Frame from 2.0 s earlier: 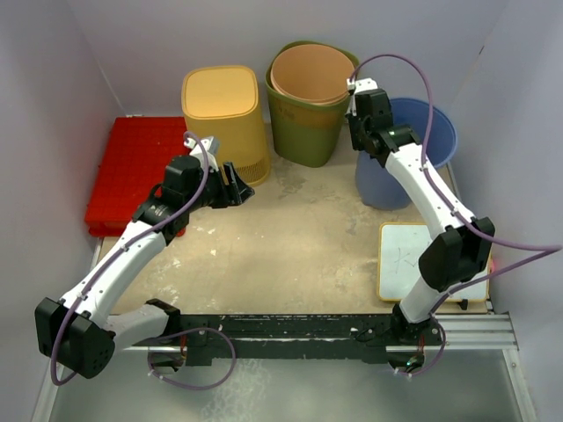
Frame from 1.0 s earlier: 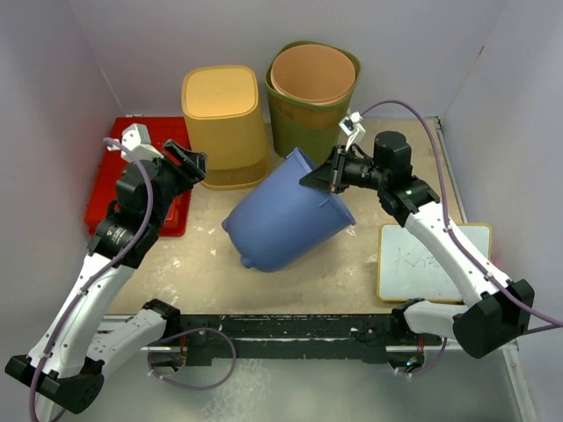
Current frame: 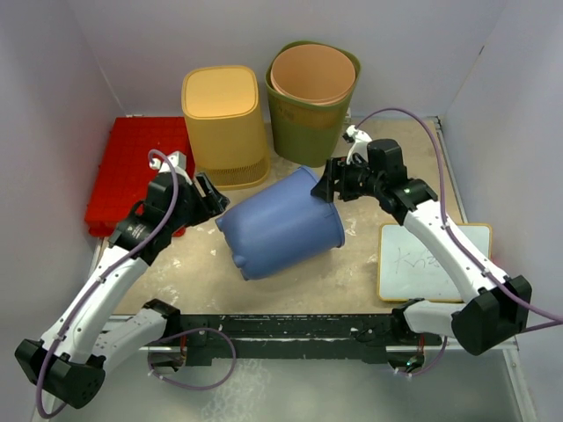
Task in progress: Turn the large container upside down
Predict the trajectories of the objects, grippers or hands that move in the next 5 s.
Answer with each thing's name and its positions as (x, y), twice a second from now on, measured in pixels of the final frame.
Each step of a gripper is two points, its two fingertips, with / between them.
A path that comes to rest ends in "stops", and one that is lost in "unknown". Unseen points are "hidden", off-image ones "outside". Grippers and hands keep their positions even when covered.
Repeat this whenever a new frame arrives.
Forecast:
blue plastic bucket: (281, 223) (288, 220) (285, 214) (285, 212) (287, 209) (286, 207) (277, 240) (300, 255) (303, 254) (313, 252) (325, 248)
robot's left gripper: (208, 208)/(227, 200) (213, 225)/(232, 218) (234, 250)/(247, 244) (236, 244)/(248, 238) (238, 236)/(247, 230) (238, 202)/(247, 197) (257, 182)/(262, 181) (256, 186)/(265, 186) (250, 240)/(260, 245) (267, 255)/(273, 259) (289, 239)/(295, 241)
robot's right gripper: (314, 191)/(333, 187) (328, 187)/(332, 186) (330, 186)/(330, 186) (329, 184)/(330, 184) (330, 183)/(331, 183) (339, 178)/(339, 178) (328, 215)/(328, 215) (332, 202)/(345, 203) (350, 170)/(382, 167) (347, 175)/(379, 173) (354, 188)/(387, 184)

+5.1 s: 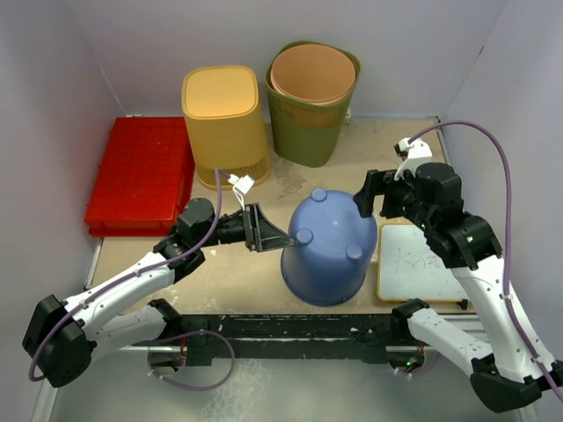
blue plastic bucket: (328, 247) (328, 245) (328, 242) (329, 242) (328, 238) (337, 217) (350, 198) (358, 189) (365, 180) (378, 161) (391, 145)
robot's left gripper: (289, 238)/(295, 241) (289, 238)/(295, 240) (289, 235)/(296, 237) (289, 231)/(297, 233) (289, 230)/(297, 233) (301, 218)/(311, 220) (323, 194)/(335, 194) (257, 157)/(275, 154) (236, 173)/(256, 169) (231, 175)/(252, 171) (228, 178)/(249, 174)
robot's right gripper: (356, 195)/(389, 190) (353, 200)/(366, 198) (337, 183)/(344, 181) (363, 193)/(384, 191) (356, 200)/(368, 199) (355, 171)/(366, 171) (358, 158)/(380, 158) (335, 199)/(354, 189) (329, 201)/(353, 196) (333, 184)/(356, 184) (347, 177)/(372, 182)

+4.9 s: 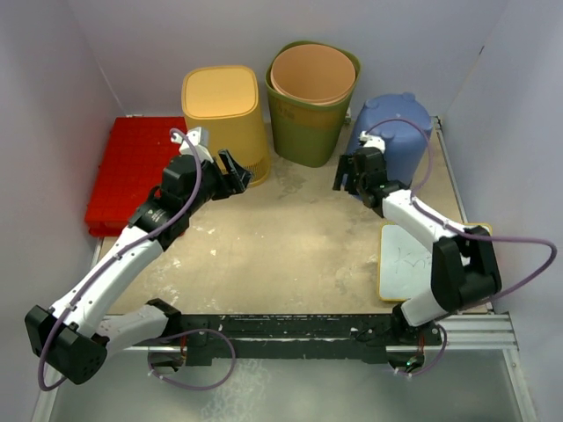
blue plastic bucket: (388, 148) (409, 122) stops
robot's left gripper: (230, 177)/(251, 173) (225, 179)/(246, 175) (216, 180)/(239, 176) (214, 179)/(237, 174) (215, 179)/(238, 174) (215, 179)/(238, 174) (213, 181)/(237, 176) (211, 183)/(234, 178) stops
robot's right gripper: (339, 180)/(364, 184) (378, 152)/(402, 164) (370, 121)/(395, 130) (323, 82)/(344, 87) (317, 92)/(338, 98) (318, 89)/(337, 95) (329, 92)/(335, 94) (335, 92)/(335, 92) (342, 95)/(353, 100) (334, 98)/(344, 104) (336, 101)/(338, 103)

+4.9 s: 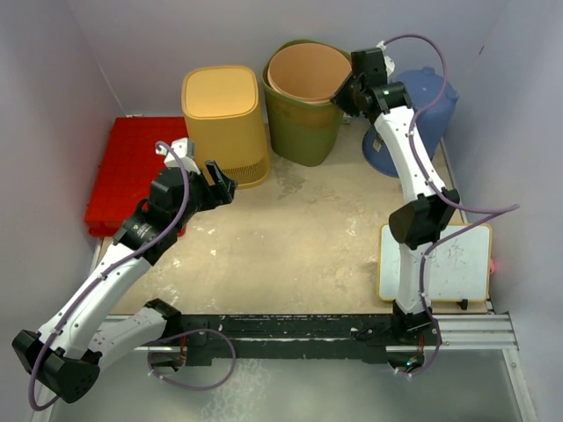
orange capybara bucket: (307, 90) (305, 102) (309, 111) (309, 111) (309, 111) (309, 111) (308, 112) (308, 109) (316, 99) (323, 108) (324, 122)
green mesh basket: (307, 104) (304, 117) (310, 125) (311, 125) (311, 125) (311, 125) (308, 126) (310, 129) (321, 137) (325, 140) (325, 140)
robot's left gripper: (211, 187)/(234, 182) (211, 187)/(234, 182) (211, 189)/(235, 185) (215, 190)/(239, 185) (216, 190)/(239, 185) (216, 189)/(240, 185) (216, 189)/(240, 185) (216, 189)/(240, 185) (217, 188)/(240, 184) (220, 121)/(246, 109) (242, 121)/(267, 109)
robot's right gripper: (334, 101)/(339, 104) (349, 107)/(349, 107) (362, 99)/(376, 107) (368, 71)/(383, 80) (349, 95)/(359, 101) (344, 104)/(353, 109) (352, 104)/(352, 104) (353, 93)/(353, 93) (370, 67)/(370, 67) (373, 60)/(373, 60) (361, 82)/(368, 85)

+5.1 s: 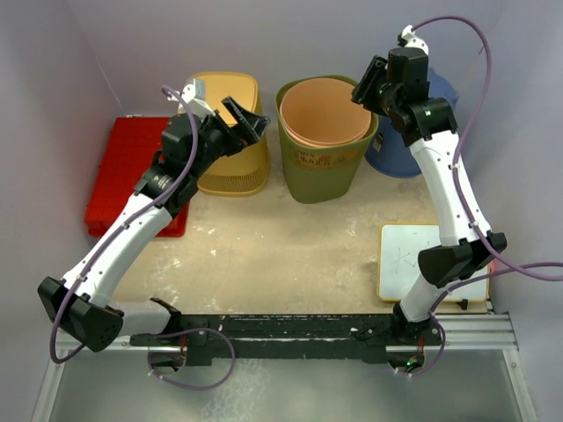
orange capybara bucket: (324, 126) (324, 126) (324, 126) (324, 126) (324, 126) (322, 127) (320, 114) (333, 90) (352, 87) (349, 148) (306, 226)
green mesh basket: (325, 140) (325, 140) (325, 140) (325, 140) (325, 140) (323, 141) (317, 140) (314, 139) (313, 139) (314, 138) (315, 133)
robot's left gripper: (243, 130)/(267, 119) (240, 155)/(265, 147) (239, 160)/(264, 152) (239, 160)/(264, 152) (237, 161)/(262, 154) (234, 164)/(259, 156) (235, 164)/(260, 156) (237, 164)/(262, 157) (258, 172)/(282, 167) (242, 171)/(268, 165) (151, 161)/(180, 141)
robot's right gripper: (356, 91)/(371, 97) (358, 114)/(370, 118) (364, 115)/(377, 120) (364, 120)/(377, 125) (358, 123)/(371, 128) (367, 124)/(368, 124) (365, 113)/(366, 113) (399, 63)/(399, 64) (414, 107)/(414, 107) (440, 132)/(440, 132) (356, 205)/(357, 205)

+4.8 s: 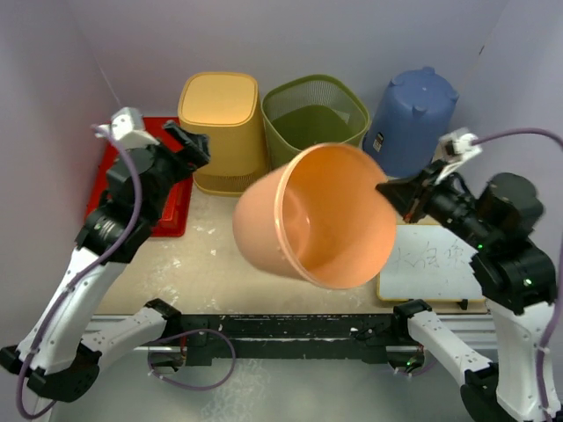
orange capybara bucket: (315, 216) (288, 245) (280, 236) (288, 235) (292, 228) (296, 227) (292, 222) (265, 209) (246, 214) (258, 214) (278, 211)
robot's left gripper: (177, 152)/(206, 136) (157, 171)/(186, 152) (167, 174)/(196, 156) (190, 195)/(219, 181) (223, 217)/(247, 207) (248, 215)/(269, 209) (249, 210)/(269, 204) (221, 188)/(247, 182) (237, 159)/(258, 155) (264, 166)/(279, 164) (264, 167)/(279, 166)
robot's right gripper: (380, 180)/(381, 179) (338, 216)/(338, 216) (332, 232)/(332, 232) (338, 209)/(358, 214) (343, 199)/(366, 200) (338, 211)/(347, 214) (330, 213)/(331, 213) (304, 210)/(305, 210) (295, 227)/(296, 228) (289, 234)/(291, 236) (300, 252)/(309, 256)

